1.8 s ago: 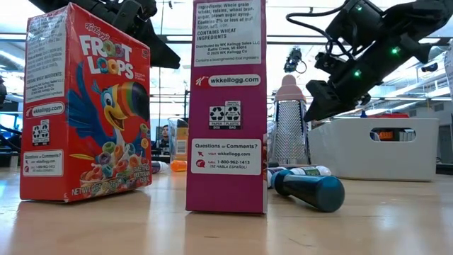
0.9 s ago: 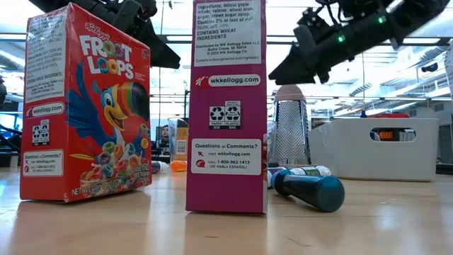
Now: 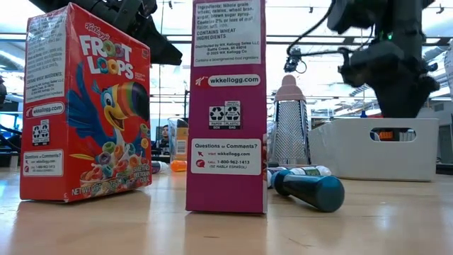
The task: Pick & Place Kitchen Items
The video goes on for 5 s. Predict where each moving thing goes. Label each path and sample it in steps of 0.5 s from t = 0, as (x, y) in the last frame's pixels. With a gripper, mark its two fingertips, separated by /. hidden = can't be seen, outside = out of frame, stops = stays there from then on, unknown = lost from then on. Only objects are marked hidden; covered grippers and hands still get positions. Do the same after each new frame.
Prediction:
glue bottle with orange cap: (323, 130) (324, 130) (327, 130) (327, 130) (327, 130) (333, 131) (323, 135) stops
robot's right gripper: (388, 127)/(401, 131) (376, 149)/(390, 153) (391, 178)/(401, 177) (368, 146)/(374, 147) (359, 123)/(359, 121) (342, 124)/(341, 123) (330, 123)/(331, 122) (289, 86)/(292, 88) (259, 64)/(262, 69) (258, 64)/(262, 69) (244, 52)/(245, 56)

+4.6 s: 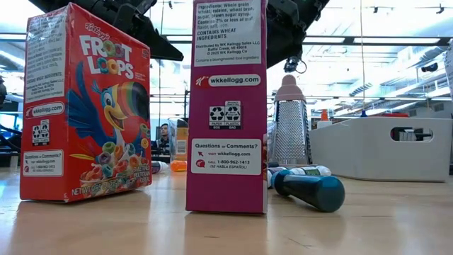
robot's left gripper: (183, 57)/(181, 56) (183, 57)/(182, 55) (172, 59)/(170, 54) (131, 48)/(116, 39) (103, 41)/(73, 28) (96, 80)/(67, 71) (90, 106)/(61, 100) (93, 127)/(69, 126) (94, 127)/(74, 120) (94, 132)/(76, 129) (102, 126)/(90, 125)
robot's right gripper: (258, 64)/(262, 69) (235, 43)/(237, 47) (230, 40)/(234, 46) (231, 40)/(234, 46) (231, 40)/(235, 47) (230, 40)/(235, 47) (230, 39)/(235, 46) (230, 39)/(235, 46) (230, 38)/(234, 46) (229, 47)/(232, 54) (221, 42)/(224, 52)

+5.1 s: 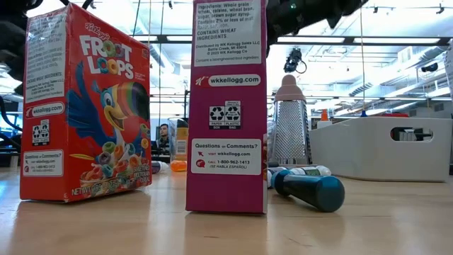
dark bottle with white label: hidden (161, 97) (169, 93) (175, 84) hidden hidden hidden hidden hidden hidden hidden
robot's left gripper: (108, 122)/(99, 120) (158, 96)/(157, 93) (172, 90)/(171, 87) (178, 77)/(177, 74) (179, 77)/(178, 73) (180, 75)/(180, 69) (178, 78)/(180, 73) stops
robot's right gripper: (218, 37)/(221, 50) (182, 54)/(186, 67) (158, 46)/(164, 59) (160, 53)/(166, 63) (163, 57)/(167, 62) (171, 55)/(175, 60) (253, 41)/(260, 44) (309, 72)/(318, 75) (327, 110)/(335, 112) (330, 120)/(339, 121) (325, 122)/(337, 123)

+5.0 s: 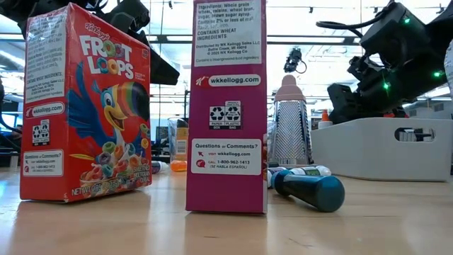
robot's right gripper: (325, 122)/(337, 123) (298, 94)/(309, 95) (264, 44)/(269, 52) (228, 101)/(233, 103) (257, 150)/(259, 150) (267, 159)/(267, 155) (277, 149)/(277, 149) (281, 156)/(279, 159) (264, 155)/(264, 157) (266, 158)/(264, 156) (270, 173)/(267, 169)

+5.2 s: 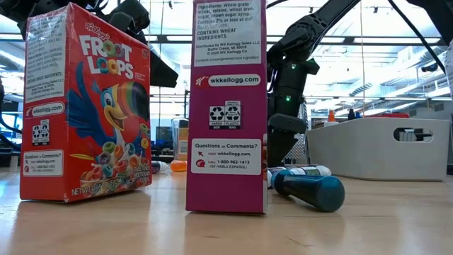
robot's left gripper: (176, 83)/(177, 77) (176, 83)/(177, 77) (176, 83)/(177, 77) (176, 83)/(177, 77) (176, 83)/(177, 76) (182, 68)/(184, 61) (166, 106)/(169, 96) (93, 156)/(70, 147) (78, 164)/(50, 164) (74, 168)/(59, 169) (84, 167)/(77, 168)
robot's right gripper: (271, 173)/(269, 171) (270, 170)/(271, 169) (305, 112)/(306, 112) (357, 132)/(359, 132) (351, 151)/(353, 150) (307, 108)/(310, 110) (264, 76)/(263, 82) (259, 74)/(256, 81) (257, 71)/(253, 77) stops

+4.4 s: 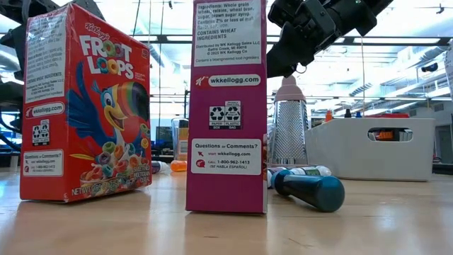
black marker with red cap: hidden hidden (180, 79) hidden hidden hidden hidden hidden (338, 110) hidden hidden
robot's left gripper: (81, 162)/(65, 165) (73, 175)/(64, 176) (162, 112)/(160, 112) (196, 37)/(196, 35) (197, 40)/(198, 39) (198, 39)/(198, 38) (198, 38)/(198, 37) (197, 44)/(198, 42) (195, 54)/(196, 51) stops
robot's right gripper: (256, 70)/(253, 77) (256, 70)/(253, 77) (235, 46)/(237, 53) (216, 10)/(217, 20) (203, 9)/(205, 19) (197, 2)/(200, 13) (197, 10)/(199, 15) (203, 32)/(204, 36) (295, 79)/(298, 83) (334, 130)/(338, 133) (317, 113)/(322, 119)

